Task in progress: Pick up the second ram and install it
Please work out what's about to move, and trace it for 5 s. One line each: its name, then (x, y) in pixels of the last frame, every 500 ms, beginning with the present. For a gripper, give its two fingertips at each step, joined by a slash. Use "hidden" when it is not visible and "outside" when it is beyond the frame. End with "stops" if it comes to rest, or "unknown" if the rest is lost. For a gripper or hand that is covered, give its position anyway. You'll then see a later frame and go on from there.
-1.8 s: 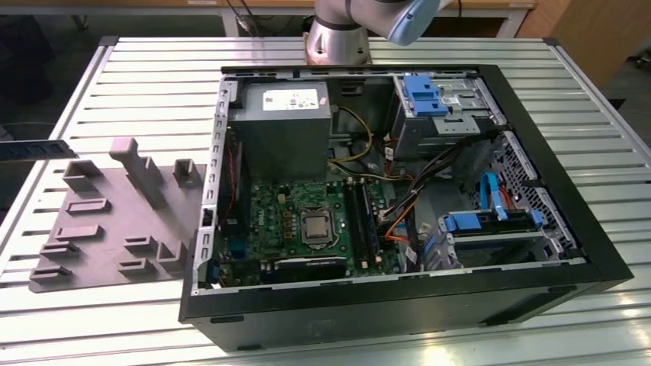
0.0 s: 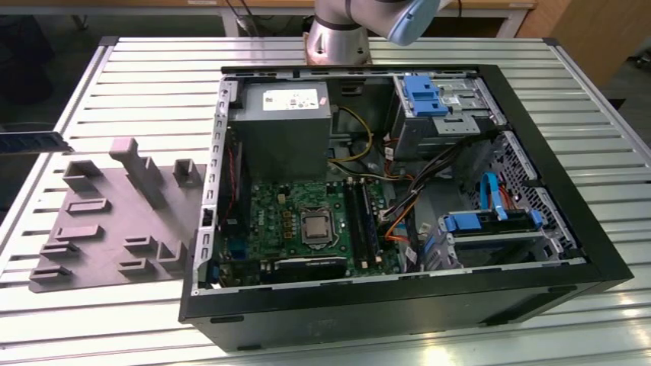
blue RAM stick: (0, 144) (0, 141) (0, 138) (0, 135) (0, 133) (0, 130) stops

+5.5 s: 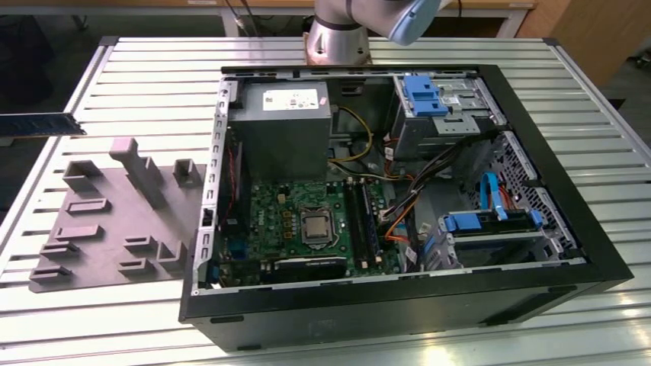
blue RAM stick: (0, 126) (5, 126) (11, 126) (17, 126) (23, 125) (29, 125) (35, 125) (39, 125) (44, 125) (49, 125) (54, 125)
gripper: outside outside outside (5, 123)/(5, 124) (11, 122)/(10, 124) (17, 122)/(17, 123) (22, 122)/(22, 123) (26, 122)/(26, 123) (33, 122)/(32, 123) (37, 122)/(37, 123) (42, 121)/(41, 123)

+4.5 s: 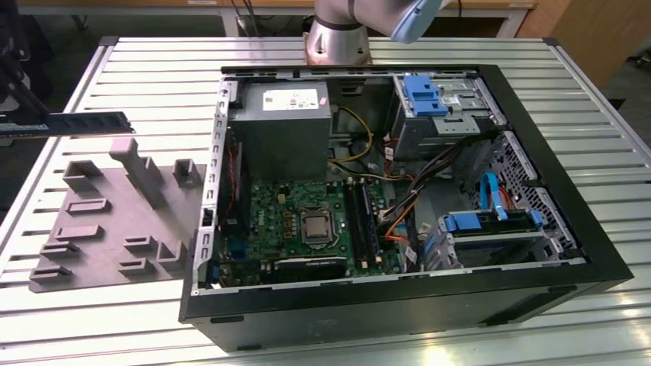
blue RAM stick: (49, 125) (54, 125) (61, 125) (69, 124) (78, 124) (85, 124) (91, 124) (98, 123) (103, 123) (109, 123) (115, 123)
gripper: (37, 122)/(37, 123) (42, 121)/(41, 123) (50, 121)/(50, 122) (58, 121)/(57, 122) (65, 121)/(65, 122) (74, 120)/(73, 122) (81, 120)/(81, 121) (87, 120)/(87, 121) (93, 120)/(93, 121) (98, 120)/(98, 121) (104, 119)/(103, 121)

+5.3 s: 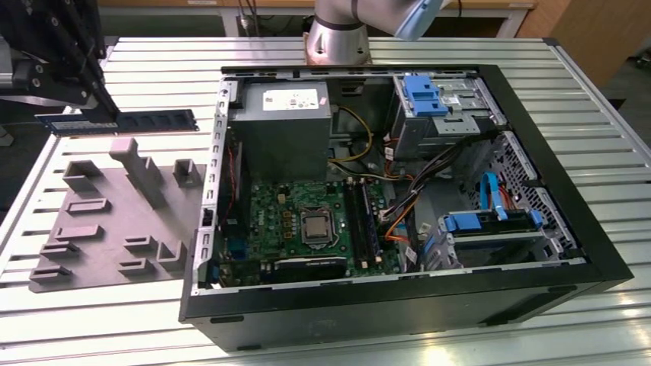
blue RAM stick: (118, 123) (129, 122) (139, 122) (150, 122) (160, 122) (171, 122) (182, 122) (192, 122) (198, 122) (202, 122) (205, 121)
gripper: (108, 119)/(107, 120) (117, 119)/(117, 120) (128, 119)/(127, 120) (137, 119)/(137, 120) (147, 119)/(146, 120) (159, 119)/(159, 120) (170, 118)/(170, 120) (180, 118)/(180, 119) (188, 118)/(188, 119) (192, 118)/(192, 119) (195, 118)/(195, 119)

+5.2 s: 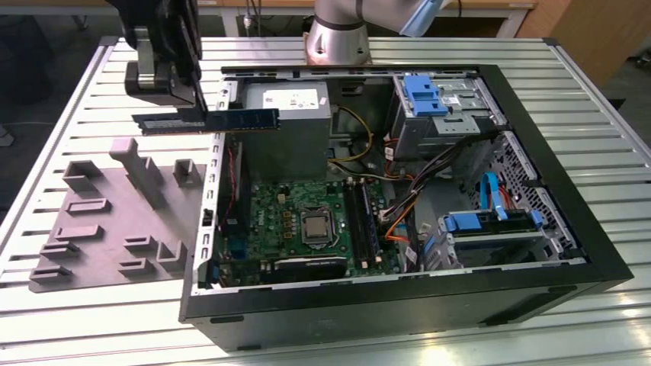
blue RAM stick: (206, 121) (209, 121) (212, 121) (217, 121) (224, 121) (231, 122) (238, 122) (243, 122) (247, 122) (252, 123) (260, 124)
gripper: (196, 118)/(196, 119) (199, 118)/(198, 119) (201, 118)/(200, 119) (204, 118)/(204, 119) (210, 118)/(210, 119) (217, 118)/(217, 119) (227, 118)/(227, 119) (235, 119)/(235, 120) (236, 119)/(236, 120) (240, 119)/(240, 120) (249, 121)/(249, 122)

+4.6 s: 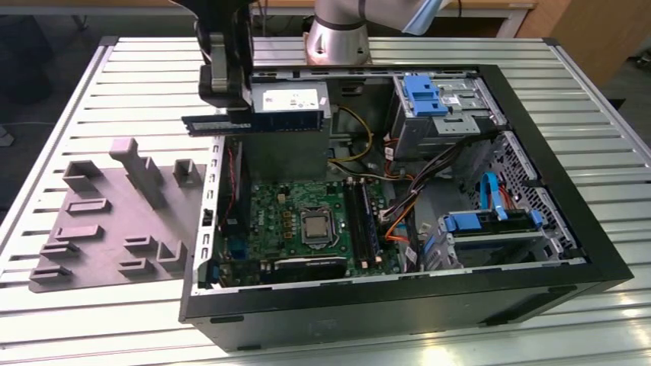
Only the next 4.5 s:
blue RAM stick: (253, 123) (261, 125) (270, 126) (274, 127) (278, 128) (282, 128) (286, 129) (290, 129) (294, 129) (296, 129)
gripper: (242, 120)/(242, 121) (251, 121)/(251, 122) (260, 122)/(260, 123) (266, 124)/(266, 125) (269, 125)/(269, 126) (272, 125)/(272, 126) (276, 125)/(276, 126) (280, 126)/(280, 127) (284, 126)/(284, 127) (288, 126)/(288, 127)

